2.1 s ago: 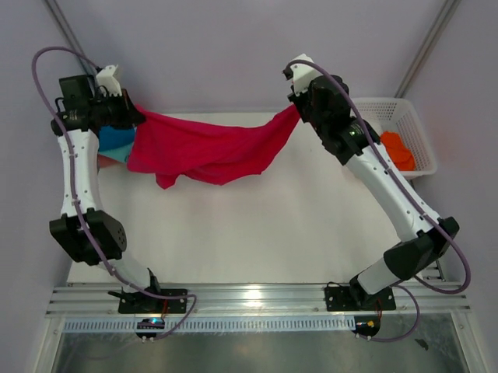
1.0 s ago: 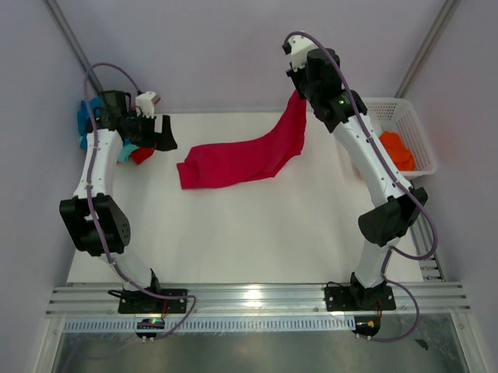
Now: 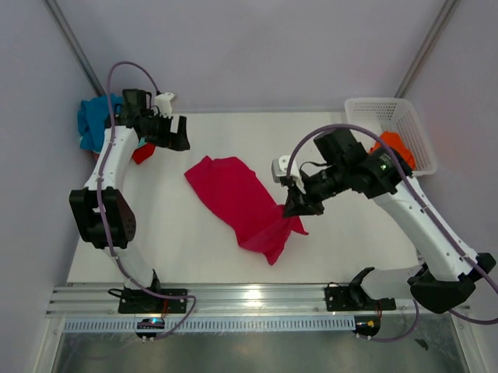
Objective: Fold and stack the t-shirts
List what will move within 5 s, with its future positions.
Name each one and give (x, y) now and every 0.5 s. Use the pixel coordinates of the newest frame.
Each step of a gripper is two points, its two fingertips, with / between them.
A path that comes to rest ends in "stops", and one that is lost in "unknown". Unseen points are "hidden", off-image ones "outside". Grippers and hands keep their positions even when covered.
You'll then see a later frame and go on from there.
crimson t-shirt: (243, 205) (244, 205) (247, 195) (249, 180) stops
robot's left gripper: (169, 142)/(190, 147) (173, 143)/(193, 148) (197, 170)/(215, 184) (205, 187)/(221, 207) (224, 202)/(236, 224) (241, 212)/(248, 237) (249, 211)/(255, 237) (257, 220)/(257, 220) (230, 160)/(230, 160) (234, 181)/(245, 200) (254, 218)/(260, 236)
robot's right gripper: (282, 215)/(282, 214) (280, 193)/(280, 193) (265, 130)/(265, 130) (281, 103)/(281, 103) (293, 99)/(293, 99) (297, 101)/(297, 101) (296, 104)/(296, 104) (299, 106)/(299, 106) (306, 116)/(306, 116) stops

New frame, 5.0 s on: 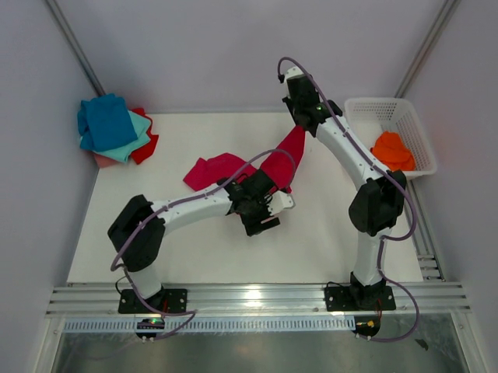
robot's left gripper: (253, 215)/(259, 234) (259, 218)/(265, 236) (263, 216)/(269, 231) (264, 219)/(264, 219) (269, 187)/(273, 194) (263, 199)/(270, 215) (265, 214)/(271, 229) (265, 219)/(271, 232) (265, 216)/(270, 229) (266, 216)/(269, 224) (266, 214)/(266, 214)
robot's right gripper: (305, 113)/(305, 113) (305, 113)/(305, 113) (304, 116)/(304, 116) (304, 119)/(304, 119) (305, 119)/(305, 119) (304, 119)/(304, 119) (304, 120)/(304, 120) (305, 121)/(305, 121) stops

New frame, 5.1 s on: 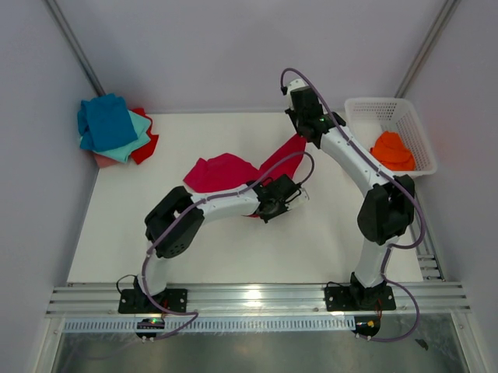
crimson t-shirt: (251, 180) (259, 172) (253, 177) (244, 185) (244, 188) (244, 189) (244, 190) (245, 190) (253, 186) (272, 178) (281, 174)
robot's left gripper: (265, 212)/(265, 212) (250, 143)/(250, 143) (234, 129)/(234, 129) (236, 133)/(236, 133) (242, 139)/(242, 139) (246, 141)/(246, 141) (249, 146)/(249, 146) (253, 155)/(253, 155) (222, 142)/(245, 159) (207, 166)/(229, 181) (217, 186)/(235, 202)
robot's right gripper: (306, 124)/(306, 124) (305, 130)/(305, 130) (293, 135)/(302, 131) (266, 139)/(278, 128) (257, 160)/(262, 147) (255, 161)/(260, 149) (254, 160)/(258, 148) (255, 151)/(255, 151) (274, 141)/(274, 141) (294, 129)/(294, 129) (297, 122)/(297, 122)

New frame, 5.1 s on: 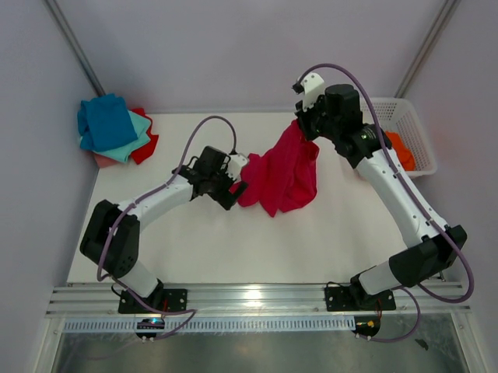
crimson t-shirt: (282, 173) (283, 174) (284, 174) (285, 173) (260, 160) (237, 154) (239, 178) (251, 185) (263, 205) (257, 230) (258, 224)
robot's left gripper: (217, 186)/(235, 203) (231, 197)/(244, 219) (234, 192)/(246, 213) (243, 186)/(243, 186) (201, 113)/(201, 113) (166, 104)/(166, 104) (160, 136)/(160, 136) (171, 152)/(171, 152) (146, 162)/(146, 162) (128, 186)/(129, 186) (121, 174)/(122, 174)
robot's right gripper: (297, 122)/(297, 122) (294, 125)/(294, 125) (294, 125)/(294, 125) (295, 124)/(295, 124) (298, 122)/(298, 122) (309, 113)/(309, 113) (316, 141)/(316, 141) (337, 143)/(337, 143) (365, 160)/(365, 160) (366, 204)/(366, 204) (391, 178)/(391, 178)

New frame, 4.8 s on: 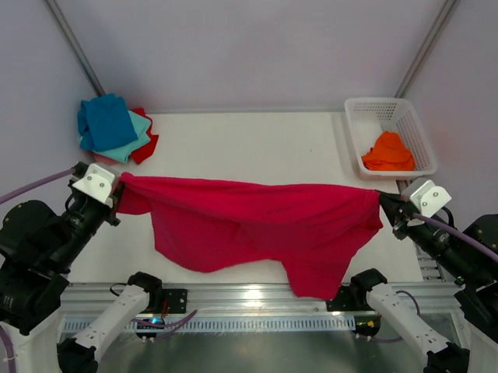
crimson t-shirt: (257, 227) (261, 220) (265, 216) (267, 232) (258, 215) (261, 206) (265, 198) (269, 189) stops
robot's left gripper: (129, 174)/(130, 174) (120, 173)/(120, 173) (121, 182)/(121, 182) (121, 201)/(121, 201) (158, 160)/(158, 160) (184, 145)/(184, 145) (198, 148)/(198, 148) (205, 149)/(205, 149) (208, 150)/(208, 150) (213, 154)/(213, 154) (214, 161)/(214, 161)
robot's right gripper: (373, 187)/(373, 187) (404, 169)/(404, 169) (411, 178)/(411, 178) (404, 193)/(404, 193) (363, 176)/(363, 176) (350, 167)/(350, 167) (335, 159)/(335, 159) (325, 140)/(337, 135) (310, 146)/(331, 135) (293, 171)/(308, 154) (272, 216)/(276, 195)

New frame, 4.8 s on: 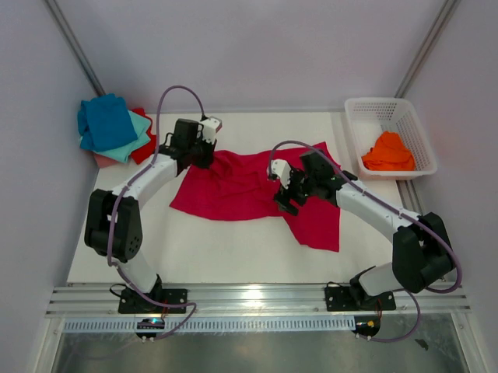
robot's left gripper: (213, 161)/(213, 161) (217, 162)/(217, 162) (217, 162)/(217, 162) (217, 163)/(217, 163) (216, 163)/(216, 163) (216, 164)/(217, 164) (217, 165)/(217, 165) (216, 164)/(216, 164) (208, 155)/(208, 155) (203, 130)/(203, 130) (205, 132)/(212, 138)
robot's right gripper: (279, 209)/(286, 188) (258, 214)/(262, 194) (253, 208)/(258, 189) (258, 201)/(264, 184) (260, 203)/(266, 188) (264, 204)/(267, 197) (268, 197)/(268, 197) (276, 152)/(276, 152) (290, 134)/(290, 134) (305, 133)/(305, 133) (306, 134)/(306, 134)

